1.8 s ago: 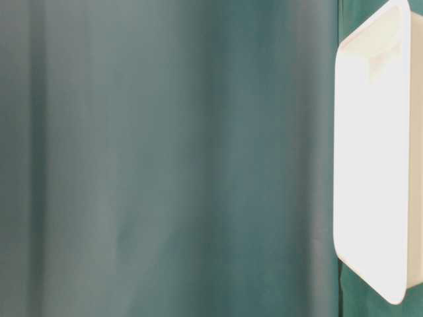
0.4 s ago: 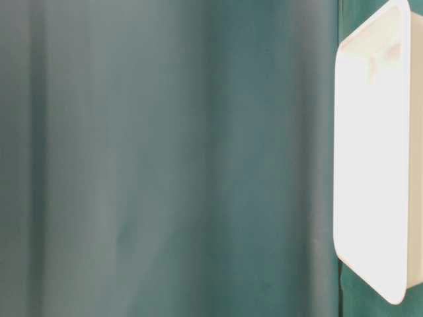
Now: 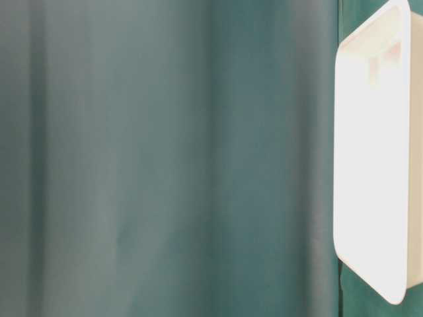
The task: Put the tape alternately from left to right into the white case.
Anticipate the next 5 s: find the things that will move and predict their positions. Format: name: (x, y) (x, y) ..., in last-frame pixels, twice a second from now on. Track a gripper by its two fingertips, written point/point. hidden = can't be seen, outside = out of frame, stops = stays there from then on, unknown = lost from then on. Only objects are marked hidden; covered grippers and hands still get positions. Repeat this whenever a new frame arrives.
right gripper: outside (221, 28)/(231, 7) (276, 44)/(291, 25) (299, 53)/(317, 36) (318, 60)/(338, 46) (320, 59)/(341, 43) (324, 57)/(345, 39) (342, 43)/(365, 24) (389, 49)/(400, 26) (421, 57)/(422, 32) (422, 59)/(422, 39)
left gripper: outside outside (315, 305)/(334, 316) (327, 295)/(348, 314) (338, 287)/(359, 312) (338, 287)/(359, 312) (341, 290)/(362, 315) (342, 291)/(363, 316) (349, 292)/(370, 316) (355, 293)/(377, 316) (357, 293)/(379, 316)

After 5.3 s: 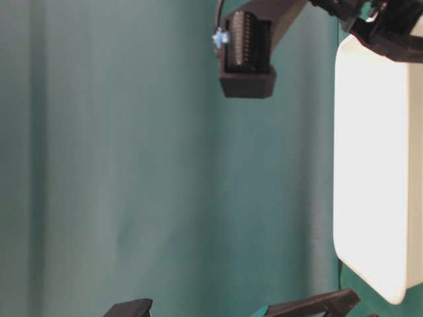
black tape roll: hidden hidden hidden hidden (349, 68) (339, 76) (349, 80) (359, 83) (369, 86) (373, 87) (373, 87)
right gripper: (422, 59)/(422, 43) (422, 58)/(422, 48) (422, 61)/(422, 55) (393, 69)/(396, 60) (334, 76)/(342, 65) (329, 80)/(334, 72) (336, 84)/(341, 77) (340, 88)/(344, 82) (344, 92)/(348, 86) (343, 88)/(351, 83) (338, 80)/(356, 74)

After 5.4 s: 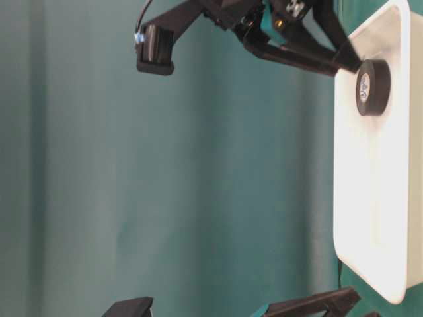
white tape roll: hidden hidden hidden hidden hidden hidden hidden hidden (371, 312) (329, 282) (289, 251)
right gripper: (335, 73)/(359, 67) (361, 61)/(391, 48) (362, 65)/(391, 51) (362, 66)/(392, 52) (361, 68)/(391, 53) (362, 67)/(392, 53) (362, 67)/(393, 52) stops
left gripper: (358, 292)/(381, 316) (360, 295)/(383, 316) (369, 300)/(393, 316) outside outside outside outside outside (357, 314)/(370, 316) (315, 277)/(323, 289) (276, 248)/(284, 262)

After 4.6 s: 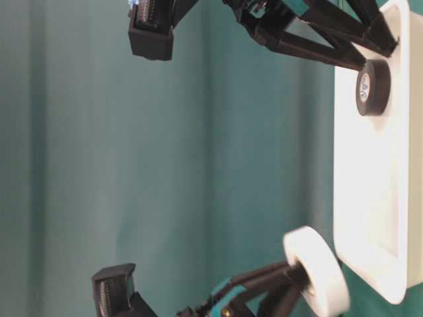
white tape roll: (317, 273) (281, 244) (314, 195) (336, 171) (352, 161) (375, 164) stops
right gripper: (364, 66)/(395, 50) (364, 66)/(395, 50) (364, 66)/(395, 50) (365, 65)/(396, 49) (367, 63)/(398, 47) (367, 63)/(399, 48) (368, 63)/(399, 48) (368, 63)/(399, 48) (371, 61)/(403, 45) (375, 60)/(408, 41) (380, 58)/(413, 38)
left gripper: (302, 266)/(309, 281) (268, 242)/(277, 256) (306, 192)/(312, 202) (328, 169)/(332, 176) (344, 157)/(348, 163) (349, 154)/(354, 158) (337, 165)/(343, 169) (336, 193)/(359, 198) (351, 208)/(380, 216) (371, 220)/(401, 231) (391, 232)/(422, 246)

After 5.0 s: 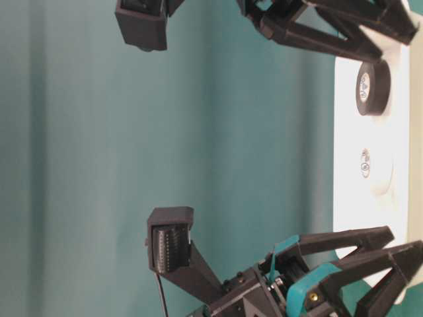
teal tape roll: hidden hidden hidden hidden hidden hidden hidden (384, 71) (365, 108) (353, 133) (359, 144)
right gripper: (380, 58)/(413, 38) outside outside outside outside outside outside (358, 84)/(373, 73) (346, 115)/(357, 110) (339, 137)/(347, 134) (347, 147)/(355, 144)
left gripper: (391, 232)/(422, 246) (392, 229)/(422, 243) (394, 224)/(422, 237) (397, 218)/(422, 232) (397, 218)/(422, 232) (398, 218)/(422, 232) (402, 220)/(422, 236) (409, 224)/(422, 243) (415, 226)/(422, 249) stops

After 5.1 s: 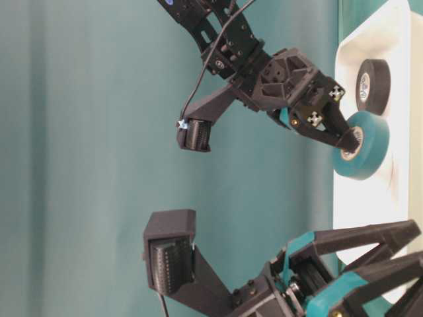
teal tape roll: (361, 145) (375, 149) (390, 152) (394, 153) stops
right gripper: (350, 149)/(357, 146) (354, 151)/(360, 148) (358, 154)/(364, 151) (353, 147)/(361, 145) (342, 121)/(361, 118) (352, 88)/(387, 74) (372, 72)/(411, 50) (375, 69)/(415, 46) (377, 67)/(417, 43) (379, 66)/(419, 41) (380, 65)/(420, 40)
left gripper: (418, 226)/(422, 252) (418, 226)/(422, 252) (418, 226)/(422, 252) (418, 226)/(422, 252) (419, 226)/(422, 252) (419, 226)/(422, 252) (422, 225)/(422, 252) (422, 218)/(422, 244) (422, 210)/(422, 234) (422, 207)/(422, 227) (422, 205)/(422, 221)

